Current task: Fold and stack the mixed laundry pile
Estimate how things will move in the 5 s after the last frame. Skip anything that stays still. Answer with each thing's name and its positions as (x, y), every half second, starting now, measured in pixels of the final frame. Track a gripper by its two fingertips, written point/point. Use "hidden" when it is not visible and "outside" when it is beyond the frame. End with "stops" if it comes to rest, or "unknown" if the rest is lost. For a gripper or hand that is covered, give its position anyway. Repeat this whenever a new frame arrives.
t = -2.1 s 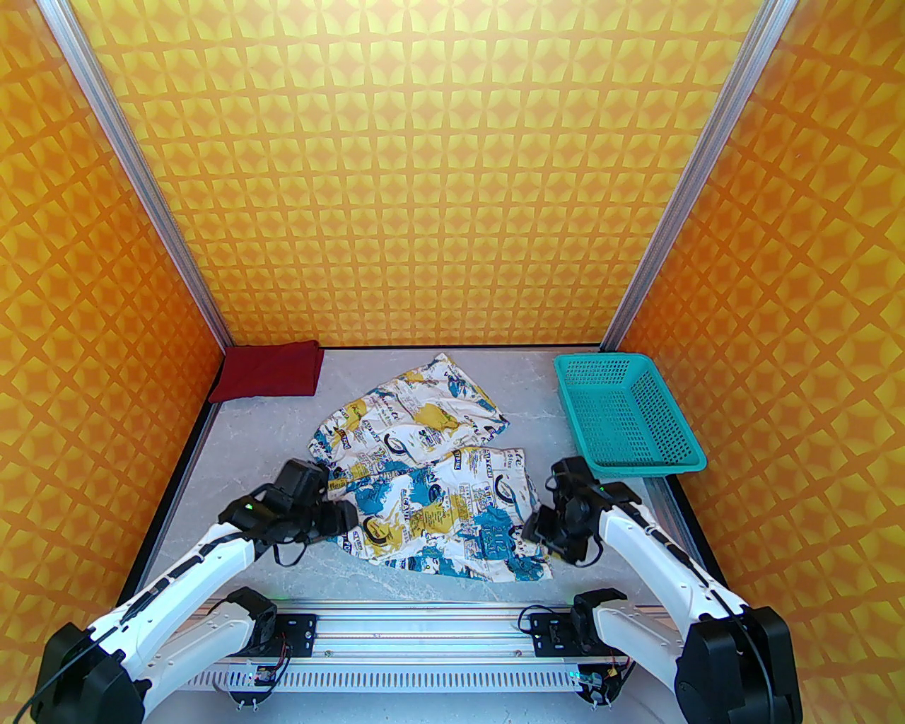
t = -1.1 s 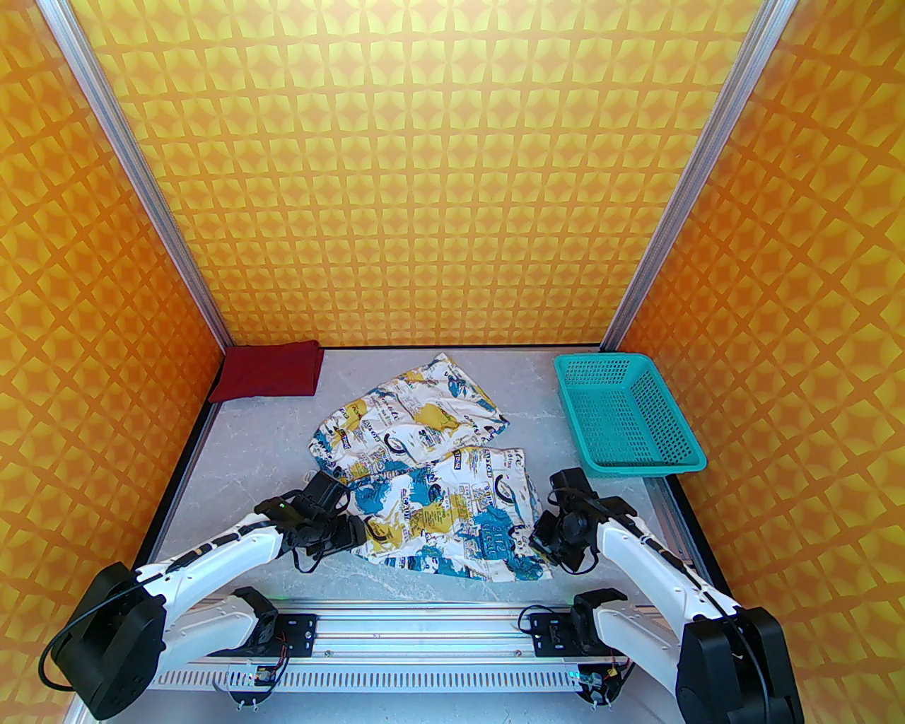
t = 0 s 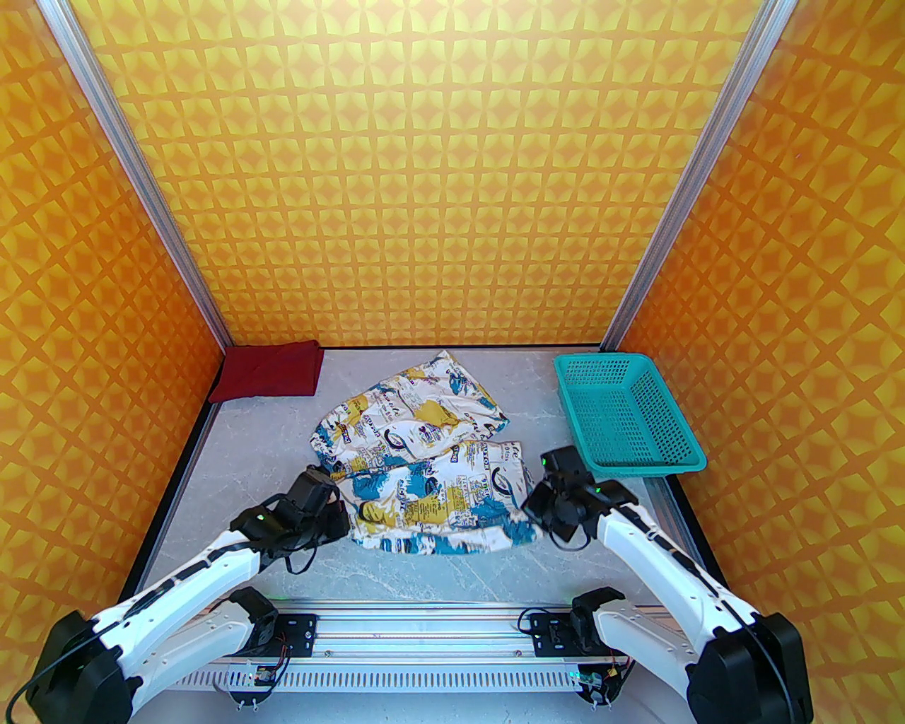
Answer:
white printed shorts: (424, 461) (423, 431) (420, 413) (414, 408) (413, 415) (416, 427) (421, 442) (431, 461) stops
left gripper: (349, 522)/(345, 518) (341, 473)/(338, 468) (335, 428)/(333, 423) (332, 406)/(321, 398) (338, 418)/(324, 410) (349, 444)/(342, 438) (361, 455)/(355, 445) (372, 442)/(361, 420) (374, 440)/(359, 412) (372, 441)/(355, 409) (364, 479)/(352, 453)
right gripper: (525, 515)/(529, 509) (518, 430)/(522, 424) (492, 362)/(495, 356) (466, 349)/(476, 341) (465, 377)/(477, 369) (475, 413)/(482, 407) (484, 435)/(489, 428) (491, 433)/(499, 425) (494, 434)/(507, 417) (496, 437)/(515, 408) (488, 481)/(502, 458)

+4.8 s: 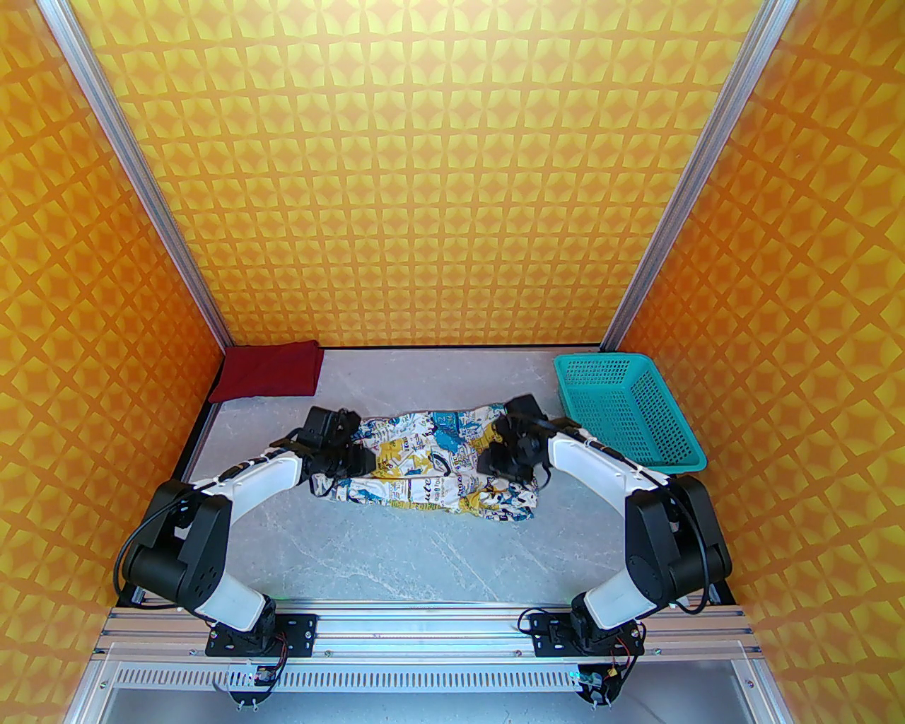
left gripper: (371, 472)/(358, 445) (354, 489)/(343, 465) (352, 491)/(343, 470) (373, 471)/(368, 455) (356, 461)/(345, 438) (351, 465)/(337, 436) (359, 463)/(350, 445) (362, 462)/(355, 450) (370, 464)/(359, 443) (363, 486)/(353, 468) (354, 484)/(344, 460)
right gripper: (482, 472)/(499, 445) (497, 495)/(507, 478) (497, 505)/(503, 494) (475, 496)/(482, 485) (478, 499)/(486, 484) (458, 462)/(474, 431) (482, 431)/(492, 417) (491, 415)/(498, 408) (489, 443)/(504, 422) (503, 486)/(514, 469) (512, 487)/(528, 466)

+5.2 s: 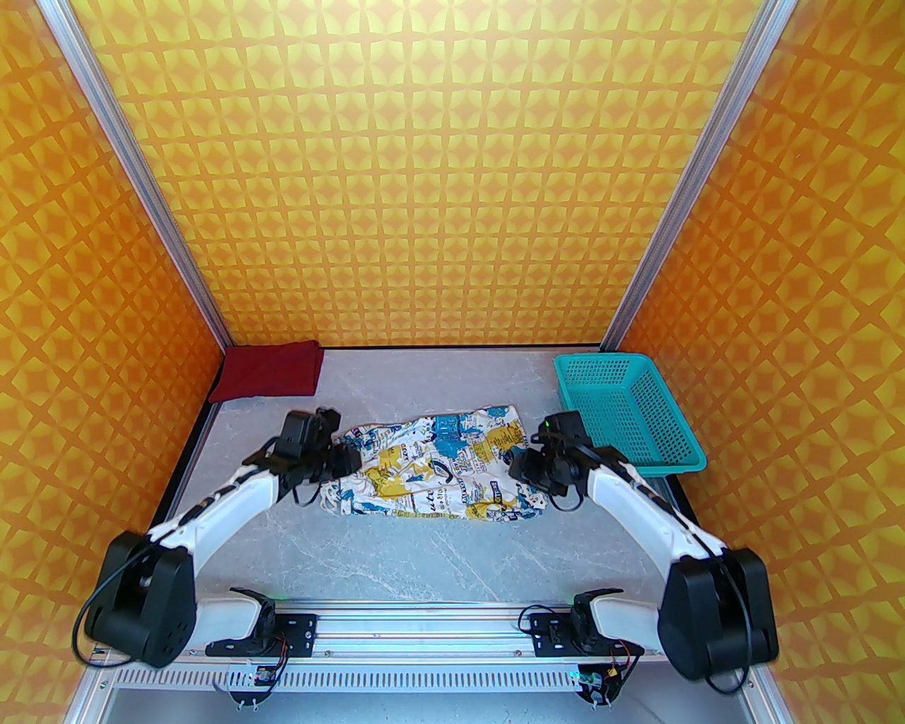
white printed shorts: (436, 465) (435, 465) (431, 462) (430, 462) (430, 462) (431, 461) (431, 460) (432, 460) (429, 457) (421, 455) (414, 455)
left gripper: (355, 472)/(342, 441) (366, 444)/(355, 423) (351, 443)/(340, 432) (314, 459)/(289, 443) (302, 477)/(280, 464) (296, 494)/(278, 481) (323, 484)/(306, 472) (339, 472)/(328, 465) (337, 451)/(332, 447) (332, 433)/(328, 428) (331, 424)/(328, 420)
right gripper: (512, 477)/(534, 448) (509, 487)/(519, 467) (483, 488)/(493, 464) (386, 500)/(385, 468) (355, 504)/(354, 477) (336, 503)/(333, 484) (348, 494)/(345, 486) (352, 499)/(350, 481) (400, 470)/(407, 440) (419, 440)/(428, 419) (405, 440)/(412, 428)

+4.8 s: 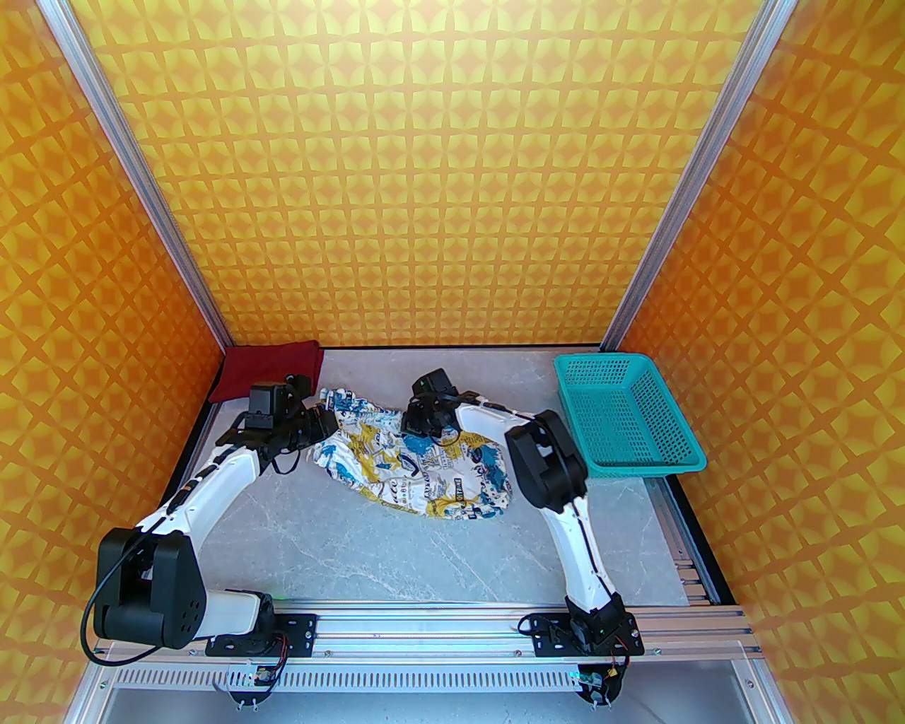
white printed shorts: (416, 455) (410, 455) (404, 456) (400, 457) (403, 459) (411, 462) (424, 468) (428, 468) stops
left gripper: (330, 427)/(327, 423) (332, 420)/(329, 416) (336, 413)/(333, 409) (341, 411)/(338, 407) (350, 411)/(347, 407) (375, 416)/(372, 411) (417, 431)/(416, 426) (450, 444)/(448, 437) (470, 460)/(463, 441) (441, 476)/(426, 442) (388, 490)/(376, 462)
right gripper: (406, 431)/(412, 423) (403, 453)/(412, 437) (396, 474)/(404, 457) (390, 494)/(396, 479) (402, 495)/(410, 471) (431, 491)/(440, 463) (479, 499)/(486, 475) (491, 498)/(509, 473) (498, 499)/(524, 474) (484, 492)/(508, 464) (461, 484)/(476, 452)

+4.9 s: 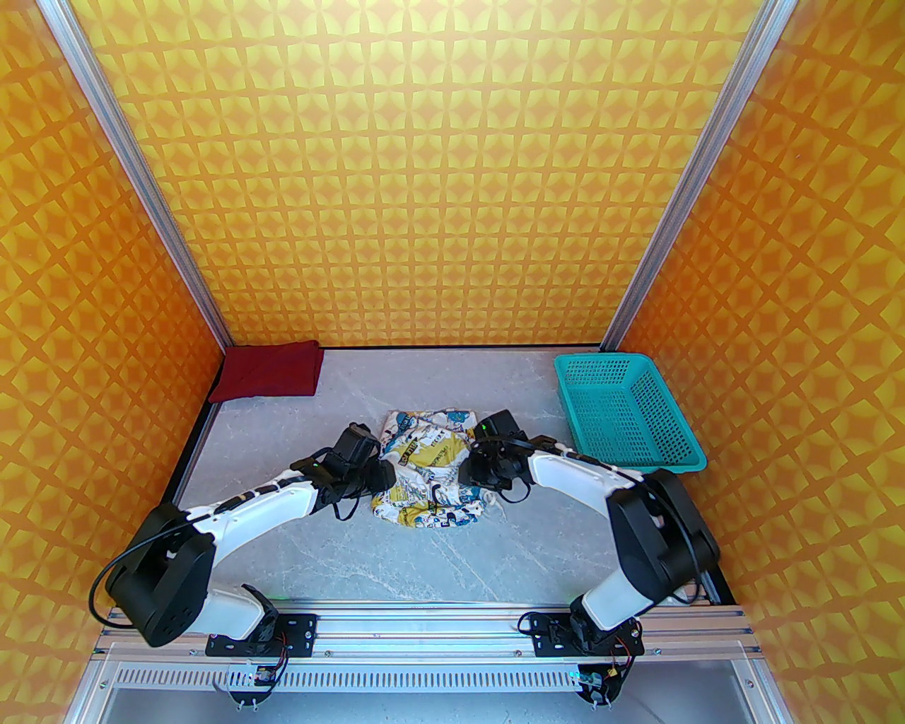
white printed shorts: (431, 469) (433, 471) (433, 471) (433, 471) (435, 470) (435, 469) (427, 462) (412, 450) (395, 433) (341, 386) (285, 371)
left gripper: (389, 488)/(376, 460) (384, 503)/(375, 481) (359, 496)/(336, 475) (342, 492)/(312, 471) (350, 493)/(319, 473) (377, 476)/(350, 460) (390, 455)/(370, 442) (381, 438)/(369, 429) (369, 418)/(364, 412) (322, 377)/(317, 371) (259, 360)/(255, 354)
right gripper: (461, 484)/(477, 452) (457, 487)/(469, 451) (409, 517)/(413, 480) (383, 533)/(382, 499) (394, 524)/(392, 504) (401, 518)/(400, 506) (407, 510)/(411, 495) (417, 495)/(434, 472) (430, 475)/(463, 445) (447, 453)/(490, 434) (450, 444)/(491, 429)

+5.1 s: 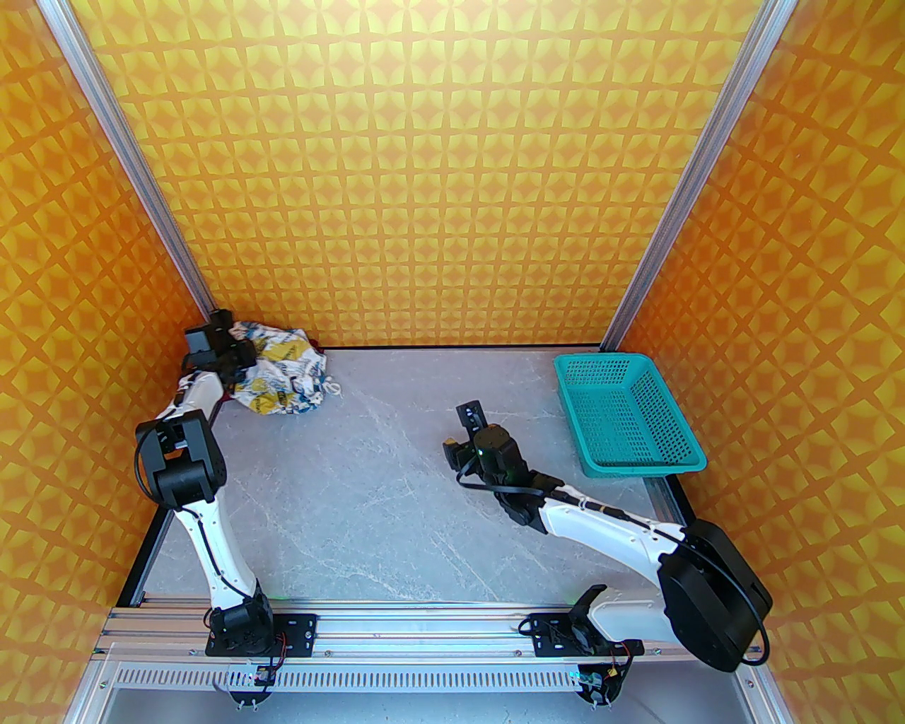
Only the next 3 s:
left gripper: (250, 358)/(246, 352) (243, 375)/(226, 362) (247, 352)/(215, 337) (301, 407)/(263, 393) (309, 441)/(271, 432) (312, 452)/(274, 447) (310, 440)/(271, 436)
right gripper: (450, 443)/(491, 428) (475, 437)/(518, 428) (536, 454)/(588, 457) (530, 431)/(583, 436) (528, 427)/(583, 431) stops

